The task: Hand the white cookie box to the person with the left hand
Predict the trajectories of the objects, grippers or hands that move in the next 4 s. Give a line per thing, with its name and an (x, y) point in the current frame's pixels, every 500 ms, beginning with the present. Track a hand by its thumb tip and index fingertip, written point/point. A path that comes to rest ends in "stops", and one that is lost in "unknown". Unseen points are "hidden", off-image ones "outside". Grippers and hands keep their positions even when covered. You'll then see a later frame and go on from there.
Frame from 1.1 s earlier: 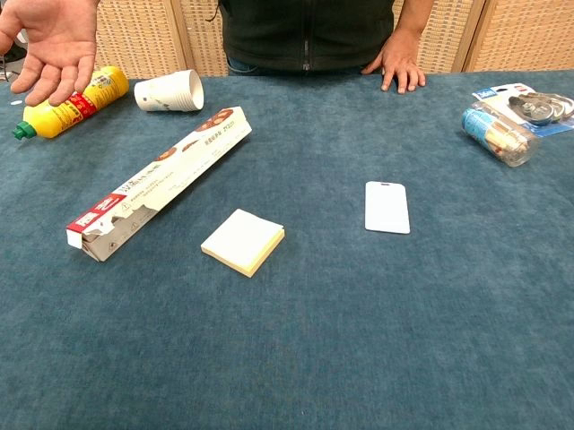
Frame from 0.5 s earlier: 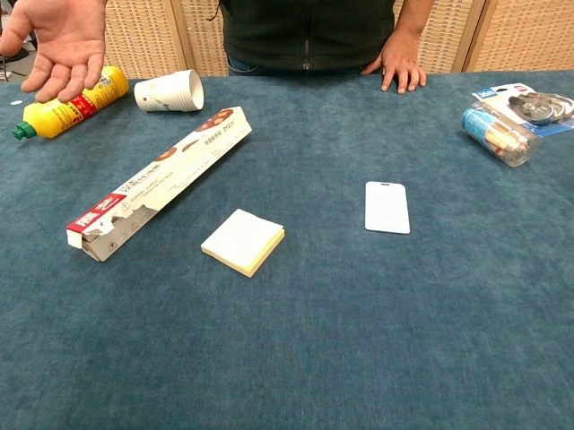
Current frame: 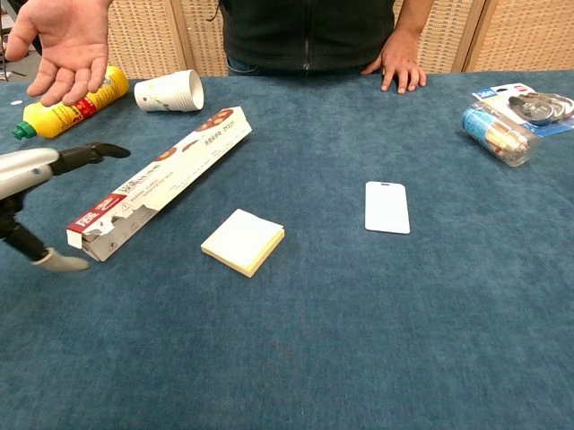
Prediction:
long white cookie box: (162, 182) (162, 182) (162, 182) (159, 175) (142, 145) (84, 69) (18, 29) (13, 23) (13, 20)
left robot hand: (88, 265)/(129, 153) (148, 225)/(154, 134) (184, 202)/(166, 136) (177, 186)/(165, 139) (152, 152)/(159, 112) (78, 89)/(107, 39) (14, 49)/(34, 1) (11, 44)/(18, 0) outside
human hand on the left: (11, 58)/(30, 93) (11, 58)/(30, 92) (10, 56)/(28, 90) (10, 56)/(28, 90) (12, 56)/(30, 90) (11, 54)/(27, 87) (3, 39)/(10, 75) (3, 17)/(1, 59) (3, 13)/(0, 52)

